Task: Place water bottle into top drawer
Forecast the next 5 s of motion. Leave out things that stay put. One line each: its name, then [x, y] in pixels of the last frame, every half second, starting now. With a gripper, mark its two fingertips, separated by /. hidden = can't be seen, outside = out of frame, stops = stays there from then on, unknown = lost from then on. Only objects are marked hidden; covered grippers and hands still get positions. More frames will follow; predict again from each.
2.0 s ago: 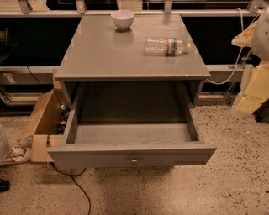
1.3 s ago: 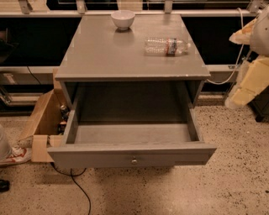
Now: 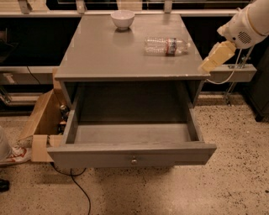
robot gripper with yellow fingers: [201, 70]/[219, 31] [197, 68]/[214, 28] [185, 60]/[202, 20] [175, 56]/[193, 20] [166, 52]/[185, 21] [161, 51]/[181, 20] [158, 52]/[179, 24] [157, 55]/[176, 27] [154, 57]/[173, 30] [153, 57]/[169, 34] [155, 54]/[164, 39]

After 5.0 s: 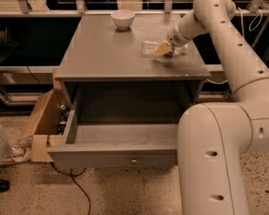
clear plastic water bottle: [163, 48] [162, 50] [162, 49] [161, 46] [166, 59] [173, 80] [175, 87] [169, 100] [161, 112] [151, 117] [145, 116]
robot gripper with yellow fingers: [155, 54]/[164, 39] [155, 53]/[162, 41] [156, 51]/[163, 40] [158, 50]/[164, 38] [164, 64]/[169, 51] [171, 85]/[175, 71] [174, 92]/[177, 78] [166, 104]/[170, 91] [158, 115]/[162, 102] [148, 121]/[152, 109] [142, 120]/[146, 108]

